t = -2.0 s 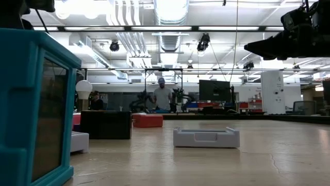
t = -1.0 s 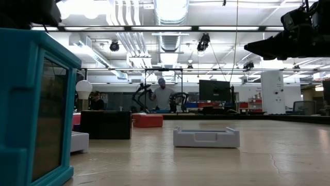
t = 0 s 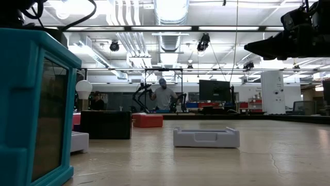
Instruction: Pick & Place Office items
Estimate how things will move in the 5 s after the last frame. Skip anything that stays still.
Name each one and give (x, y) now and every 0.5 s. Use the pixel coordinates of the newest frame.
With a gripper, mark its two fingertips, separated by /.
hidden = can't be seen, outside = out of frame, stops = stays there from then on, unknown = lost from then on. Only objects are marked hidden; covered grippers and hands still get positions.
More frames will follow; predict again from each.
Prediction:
robot's left gripper: (38, 107)/(23, 105) (40, 122)/(26, 121) (37, 128)/(23, 129) (41, 126)/(27, 126) (39, 126)/(31, 126) (37, 126)/(29, 125) (5, 93)/outside outside outside outside outside

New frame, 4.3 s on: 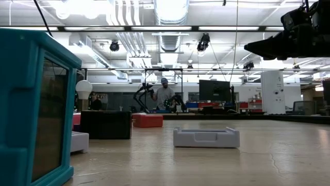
robot's left gripper: outside outside outside outside outside outside outside outside outside outside (53, 53)/(61, 40)

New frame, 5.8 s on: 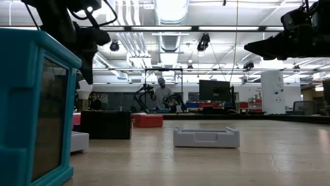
robot's left gripper: (79, 89)/(91, 85) (67, 103)/(81, 100) (54, 119)/(69, 119) (56, 122)/(70, 122) (58, 122)/(68, 123) (60, 101)/(68, 99) (28, 57)/(33, 47) outside outside outside outside

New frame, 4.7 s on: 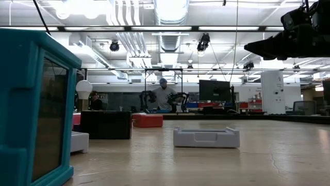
robot's left gripper: outside outside outside outside outside outside (33, 75)/(35, 67) (61, 73)/(61, 63) (60, 73)/(60, 63) (56, 93)/(53, 88) (47, 119)/(42, 123)

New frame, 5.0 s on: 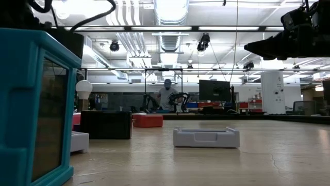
robot's left gripper: (47, 119)/(42, 123) (47, 129)/(41, 135) (46, 130)/(42, 134) (47, 130)/(43, 134) (47, 118)/(42, 119) (46, 76)/(43, 69) (2, 61)/outside outside outside outside outside

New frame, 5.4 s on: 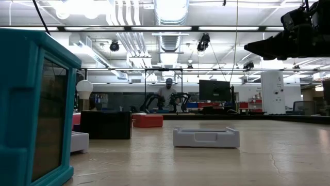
robot's left gripper: outside outside outside outside outside (21, 61)/(29, 51) (49, 78)/(58, 71) (67, 99)/(76, 97) (72, 110)/(81, 109) (74, 120)/(83, 122) (73, 126)/(82, 128)

